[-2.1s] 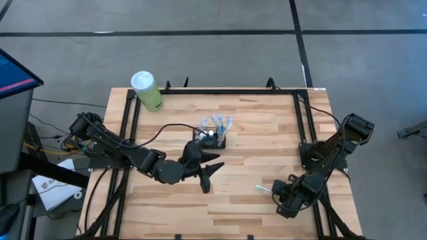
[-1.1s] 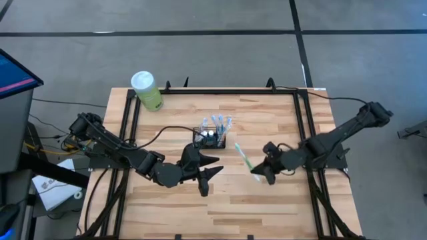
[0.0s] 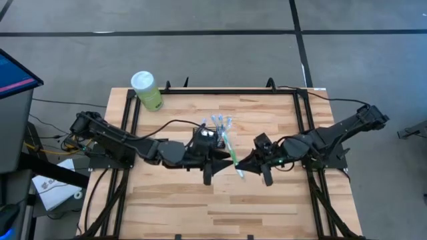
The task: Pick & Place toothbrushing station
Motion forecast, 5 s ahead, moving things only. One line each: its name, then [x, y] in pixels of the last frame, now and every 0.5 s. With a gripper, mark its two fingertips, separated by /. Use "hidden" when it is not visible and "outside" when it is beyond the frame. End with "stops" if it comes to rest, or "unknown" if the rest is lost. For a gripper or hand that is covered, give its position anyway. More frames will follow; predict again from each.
green and white toothbrush: [234, 157] [232, 155] [232, 155] [232, 155] [232, 157] [231, 157] [226, 156] [210, 144] [194, 138] [190, 132] [195, 129]
robot's left gripper: [232, 153]/[234, 159] [232, 153]/[233, 160] [233, 144]/[234, 151] [234, 146]/[235, 149] [234, 148]/[235, 149] [234, 152]/[234, 152] [230, 150]/[230, 151] [210, 135]/[211, 135] [195, 128]/[196, 128] [190, 124]/[191, 125] [194, 120]/[195, 121]
robot's right gripper: [235, 165]/[235, 164] [235, 164]/[235, 164] [234, 165]/[234, 164] [234, 165]/[234, 164] [234, 165]/[234, 163] [234, 167]/[234, 160] [246, 158]/[243, 148] [249, 160]/[246, 150] stops

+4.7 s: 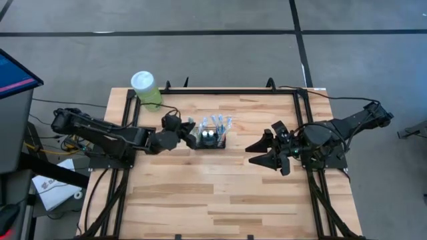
robot's left gripper: [194, 123]/[194, 123] [196, 123]/[197, 123] [199, 127]/[200, 128] [200, 131]/[201, 131] [201, 132]/[201, 132] [201, 133]/[202, 133] [200, 134]/[204, 137] [196, 131]/[204, 136] [196, 137]/[196, 137] [197, 141]/[197, 141] [197, 141]/[197, 141]
robot's right gripper: [249, 160]/[246, 151] [249, 161]/[246, 151] [248, 161]/[246, 152] [248, 162]/[246, 152] [248, 162]/[246, 152] [248, 162]/[246, 152] [248, 162]/[246, 152] [245, 155]/[245, 146] [246, 157]/[245, 148] [244, 143]/[244, 143] [264, 130]/[264, 130]

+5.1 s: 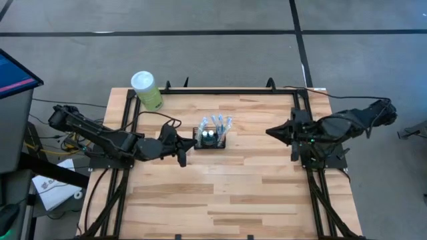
robot's left gripper: [197, 141]/[198, 141] [197, 141]/[197, 141] [197, 141]/[197, 141] [197, 141]/[197, 141] [197, 141]/[197, 141] [197, 141]/[197, 141] [199, 151]/[199, 151] [196, 142]/[196, 142] [192, 131]/[192, 131] [179, 129]/[179, 129] [166, 137]/[166, 137]
robot's right gripper: [266, 131]/[266, 131] [258, 143]/[258, 143] [267, 131]/[267, 131] [274, 126]/[274, 126] [274, 128]/[274, 128] [269, 133]/[269, 133] stops

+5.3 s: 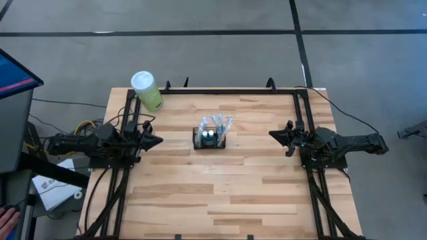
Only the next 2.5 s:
robot's left gripper: [164, 139]/[164, 139] [165, 144]/[165, 144] [165, 142]/[165, 142] [166, 143]/[166, 143] [168, 147]/[168, 147] [168, 148]/[168, 148]

